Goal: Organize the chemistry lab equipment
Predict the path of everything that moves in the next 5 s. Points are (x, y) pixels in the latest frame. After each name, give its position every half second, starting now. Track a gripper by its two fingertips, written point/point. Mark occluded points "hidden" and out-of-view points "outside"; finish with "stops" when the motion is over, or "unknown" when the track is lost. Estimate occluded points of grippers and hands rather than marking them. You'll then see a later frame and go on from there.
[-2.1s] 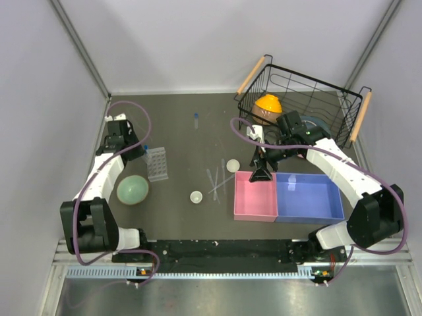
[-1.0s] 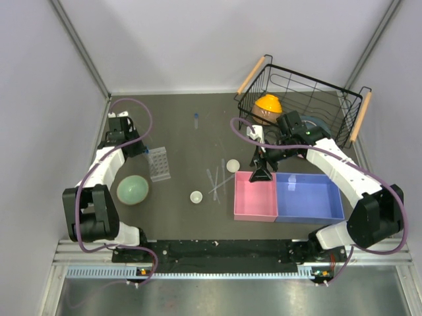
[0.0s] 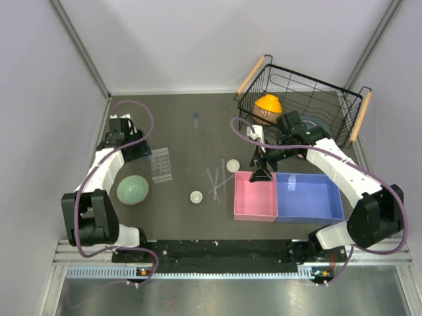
blue-capped test tube: (196, 120) (196, 120) (196, 120) (196, 120) (196, 120) (196, 120) (195, 122) (194, 131) (198, 146) (203, 161) (210, 162)
robot's left gripper: (139, 156)/(150, 151) (131, 151)/(149, 145) (136, 147)/(156, 141) (169, 133)/(188, 129) (185, 119)/(200, 116) (191, 120)/(199, 120) (194, 124)/(196, 124) (192, 126)/(193, 126) (194, 153)/(196, 152) (203, 167)/(204, 166) (211, 165)/(212, 165)
robot's right gripper: (250, 180)/(250, 166) (250, 179)/(250, 166) (245, 170)/(247, 157) (246, 168)/(250, 156) (247, 166)/(251, 153) (247, 165)/(251, 153) (247, 166)/(251, 153) (247, 167)/(250, 155) (245, 161)/(247, 149) (231, 184)/(232, 174) (214, 175)/(217, 170)

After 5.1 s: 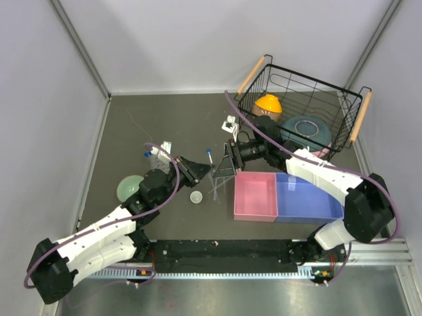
blue-capped test tube: (212, 162) (210, 161) (212, 163) (215, 173) (214, 177) (207, 182) (188, 185) (159, 175) (151, 160) stops
robot's left gripper: (213, 165)/(213, 165) (212, 164)/(213, 164) (197, 165)/(208, 160) (202, 166)/(211, 161) (212, 171)/(216, 169) (213, 174)/(213, 174) (186, 180)/(187, 180) (157, 170)/(157, 170) (148, 154)/(149, 154) stops
robot's right gripper: (212, 176)/(215, 172) (212, 172)/(212, 172) (214, 174)/(214, 174) (219, 184)/(219, 184) (220, 189)/(220, 188) (220, 192)/(221, 188) (230, 194)/(231, 177) (235, 189)/(235, 172) stops

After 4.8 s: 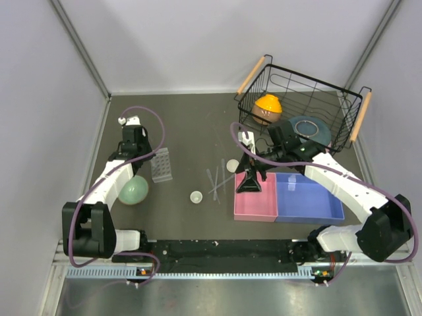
robot's left gripper: (148, 153)/(148, 152) (148, 153)/(148, 153) (147, 153)/(147, 153) (147, 155)/(148, 155) (147, 159)/(148, 158) (140, 163)/(153, 158) (132, 160)/(153, 152) (150, 167)/(168, 160) (150, 173)/(168, 169) (147, 177)/(166, 174) (142, 177)/(162, 174)
robot's right gripper: (236, 190)/(236, 172) (237, 190)/(236, 172) (237, 190)/(236, 172) (237, 190)/(237, 172) (238, 190)/(237, 171) (238, 190)/(238, 172) (242, 185)/(244, 165) (245, 187)/(248, 168) (215, 185)/(219, 176) (222, 185)/(220, 173) (222, 182)/(218, 175)

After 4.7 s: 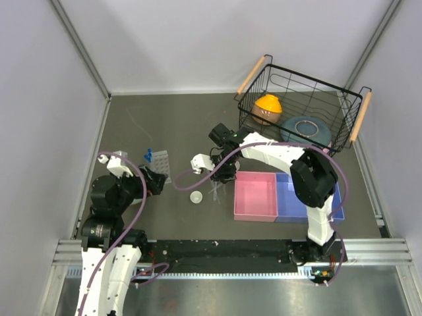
clear plastic pipette: (222, 184) (222, 184) (220, 183) (216, 168) (229, 163) (244, 183) (254, 190) (257, 190) stops
robot's left gripper: (146, 177)/(165, 174) (139, 177)/(159, 173) (138, 178)/(158, 173) (140, 182)/(158, 174) (161, 181)/(176, 175) (174, 181)/(188, 175) (193, 177)/(209, 172) (200, 171)/(210, 169) (208, 171)/(218, 171) (215, 176)/(220, 176) (215, 179)/(217, 180)
robot's right gripper: (223, 183)/(220, 173) (222, 186)/(219, 181) (220, 184)/(220, 184) (210, 169)/(210, 169) (231, 165)/(231, 164) (244, 180)/(246, 178) (253, 179)/(258, 168) (257, 180)/(262, 168) stops

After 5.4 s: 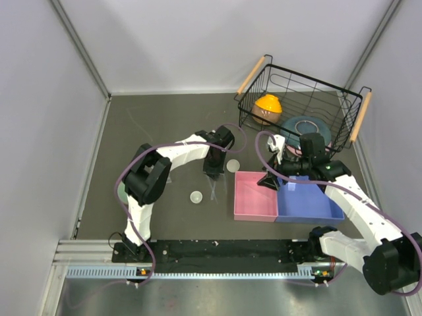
clear plastic pipette: (214, 184) (214, 180) (218, 172) (225, 166) (240, 178) (257, 200) (252, 205) stops
robot's left gripper: (216, 179)/(216, 179) (215, 173)/(215, 173) (220, 164)/(220, 164) (220, 158)/(220, 158) (189, 159)/(207, 158) (185, 172)/(206, 171) (202, 171)/(219, 169) (213, 171)/(224, 170) (216, 174)/(224, 174) (220, 173)/(227, 173) (223, 174)/(223, 174)
robot's right gripper: (258, 182)/(263, 169) (255, 190)/(258, 175) (228, 184)/(231, 175) (219, 180)/(219, 180) (246, 185)/(246, 185) (262, 199)/(263, 196) (260, 184)/(263, 175) (262, 178)/(264, 170) (261, 180)/(262, 172) stops

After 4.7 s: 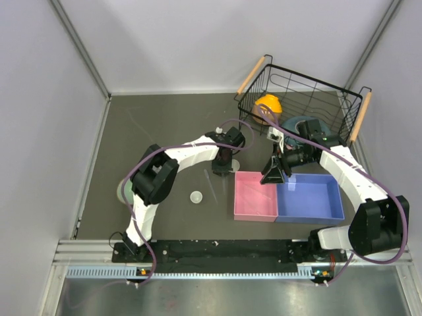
clear plastic pipette: (224, 176) (223, 176) (222, 172) (225, 166) (227, 157) (232, 162) (246, 175) (258, 192) (254, 201) stops
robot's left gripper: (221, 174)/(224, 175) (222, 173)/(222, 173) (220, 165)/(220, 165) (225, 163)/(225, 163) (230, 157)/(230, 157) (222, 159)/(229, 158) (190, 168)/(207, 166) (178, 177)/(196, 174) (181, 181)/(202, 179) (189, 180)/(210, 177) (194, 182)/(215, 179)
robot's right gripper: (261, 181)/(262, 173) (261, 182)/(262, 175) (260, 181)/(261, 173) (245, 168)/(247, 160) (226, 173)/(228, 170) (229, 175)/(229, 175) (251, 186)/(251, 186) (259, 199)/(260, 198) (256, 192)/(261, 186) (260, 185)/(265, 174) (261, 182)/(266, 169)

